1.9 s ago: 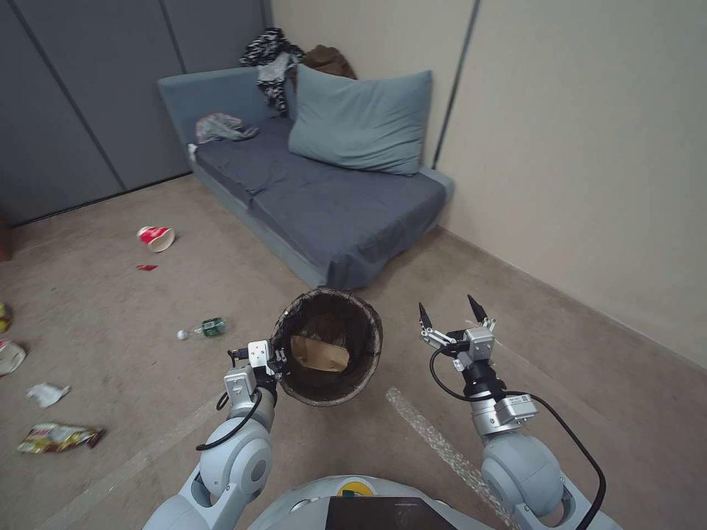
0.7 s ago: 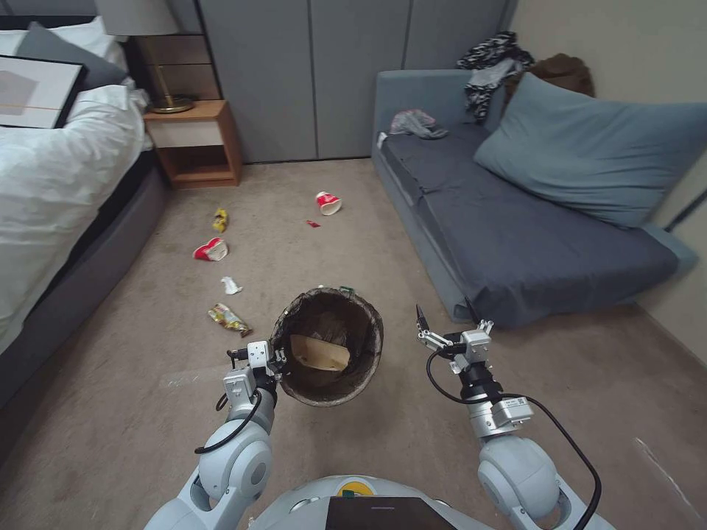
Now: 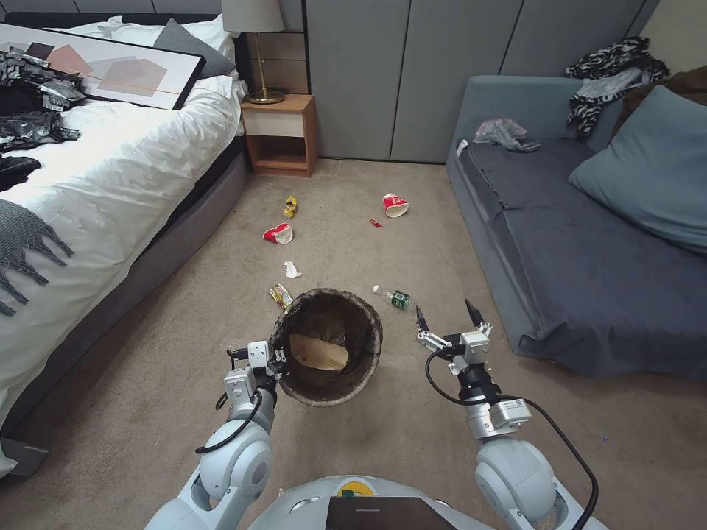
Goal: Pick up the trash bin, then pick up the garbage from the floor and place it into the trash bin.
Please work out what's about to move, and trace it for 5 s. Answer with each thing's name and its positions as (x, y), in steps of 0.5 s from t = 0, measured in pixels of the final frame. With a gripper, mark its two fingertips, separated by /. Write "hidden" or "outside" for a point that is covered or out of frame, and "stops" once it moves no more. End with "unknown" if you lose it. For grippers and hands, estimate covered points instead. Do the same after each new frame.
clear plastic bottle with green label: (395, 298) (395, 297) (402, 335) (409, 374) (415, 405) stops
small red wrapper: (377, 223) (377, 223) (380, 242) (383, 261) (386, 277) stops
robot's right gripper: (465, 301)/(418, 307) (470, 302)/(423, 306) (471, 303)/(424, 306) (471, 303)/(424, 306) (470, 302)/(423, 305) (470, 303)/(423, 308) (466, 305)/(425, 316) (461, 326)/(431, 351) (437, 356)/(416, 387) (425, 379)/(404, 411) (425, 384)/(404, 414)

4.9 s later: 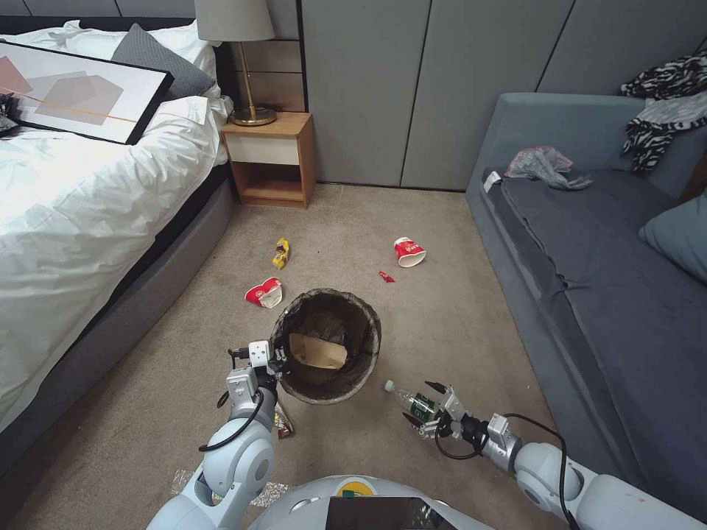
clear plastic bottle with green label: (415, 404) (415, 404) (415, 404) (415, 404) (414, 404) (422, 381) (431, 352) (441, 322) (422, 282) (403, 249) (371, 291)
robot's right gripper: (424, 383)/(403, 414) (435, 386)/(414, 414) (427, 391)/(406, 419) (428, 396)/(408, 423) (431, 396)/(411, 422) (420, 399)/(412, 409) (426, 379)/(416, 387) (447, 326)/(435, 330) (453, 248)/(437, 251) (408, 255)/(392, 263) (378, 299)/(364, 312)

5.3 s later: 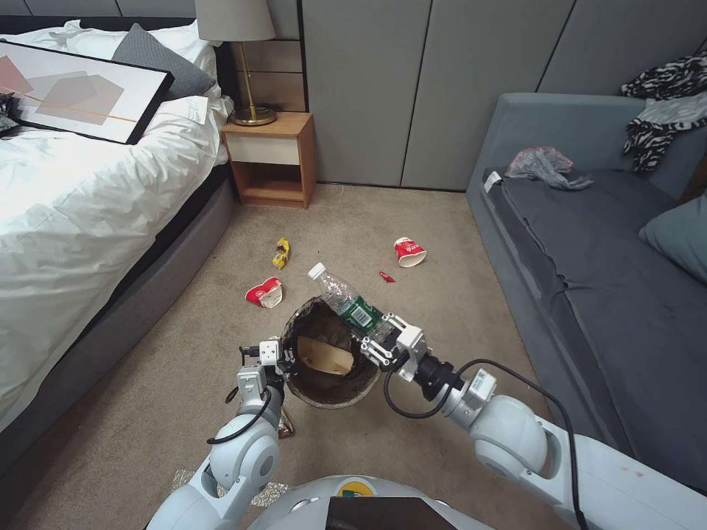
clear plastic bottle with green label: (352, 305) (340, 325) (338, 340) (339, 357) stops
small red wrapper: (387, 277) (387, 277) (387, 277) (387, 277) (387, 277) (387, 277) (387, 277) (387, 277) (388, 285) (390, 301) (392, 318)
robot's right gripper: (358, 307)/(345, 321) (347, 325)/(335, 339) (349, 324)/(330, 345) (358, 316)/(326, 349) (386, 280)/(348, 306) (501, 252)/(451, 253) (546, 303)/(490, 297) (540, 312)/(484, 306) (536, 311)/(482, 305) stops

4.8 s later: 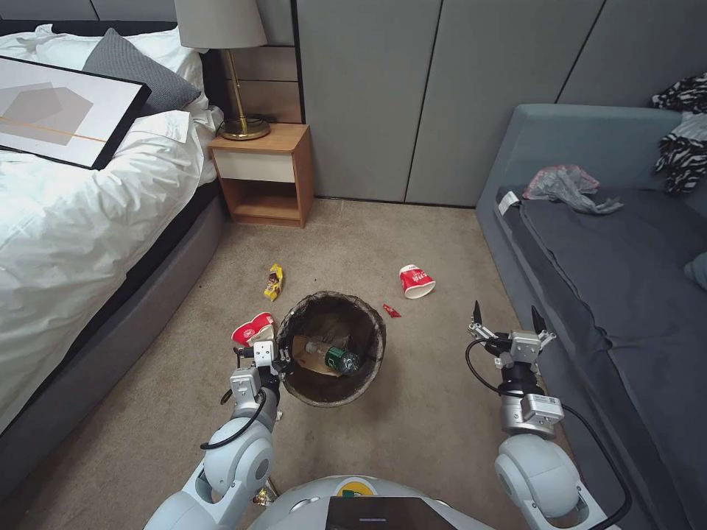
small red wrapper: (391, 311) (394, 329) (398, 350) (403, 378) (407, 401) stops
robot's right gripper: (533, 308)/(479, 302) (532, 307)/(478, 301) (531, 306)/(477, 300) (530, 306)/(476, 300) (531, 305)/(477, 297) (517, 293)/(467, 293) (471, 300)/(433, 313) (443, 328)/(414, 349) (420, 344)/(394, 367) (419, 359)/(393, 383) (414, 372)/(389, 396)

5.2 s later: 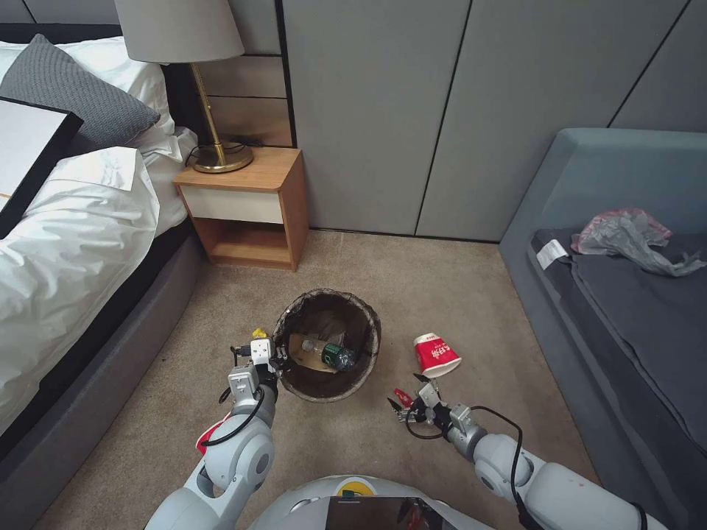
small red wrapper: (407, 399) (407, 399) (407, 399) (407, 399) (407, 399) (407, 399) (405, 400) (404, 401) (402, 402) (412, 349) (411, 312)
robot's right gripper: (413, 376)/(388, 400) (413, 379)/(388, 401) (412, 382)/(387, 404) (413, 387)/(388, 409) (420, 387)/(395, 407) (420, 384)/(396, 404) (413, 387)/(390, 407) (404, 395)/(393, 404) (401, 402)/(401, 402) (410, 359)/(410, 360) (418, 294)/(418, 295)

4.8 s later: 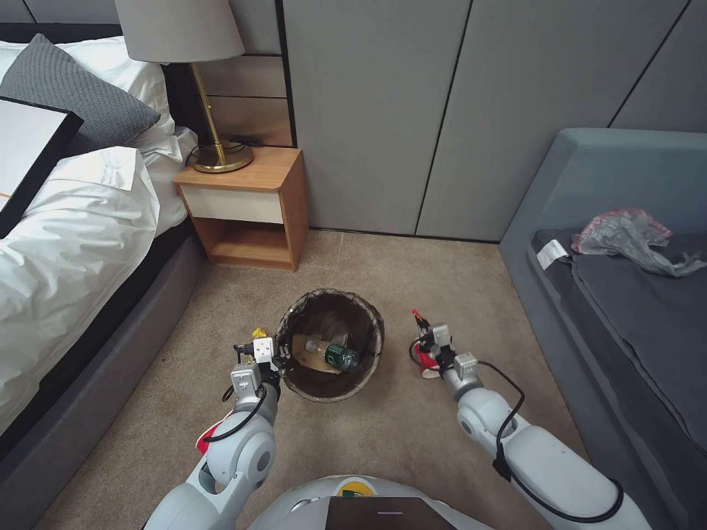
round trash bin with dark liner: (330, 346) (334, 355) (337, 364) (342, 365) (344, 365) (345, 363) (345, 362) (342, 362) (337, 360) (334, 358) (333, 356)
clear plastic bottle with green label: (335, 354) (338, 364) (341, 375) (343, 376) (344, 375) (345, 373) (345, 372) (344, 372) (338, 369) stops
small red wrapper: (419, 317) (399, 306) (379, 295) (357, 324) (340, 345) (340, 355) (344, 396) (341, 395) (336, 392) stops
robot's left gripper: (287, 335)/(287, 335) (290, 344)/(291, 344) (296, 353)/(296, 353) (301, 352)/(301, 352) (302, 353)/(302, 353) (302, 350)/(303, 350) (303, 349)/(303, 349) (300, 349)/(301, 349) (294, 347)/(294, 347) stops
robot's right gripper: (417, 313)/(416, 313) (423, 276)/(423, 276) (385, 279)/(385, 279) (353, 323)/(353, 323) (334, 351)/(334, 351) (341, 336)/(329, 349) (351, 320)/(322, 352) (395, 257)/(355, 280) (476, 249)/(430, 254) (503, 292)/(454, 294) (495, 314)/(447, 314)

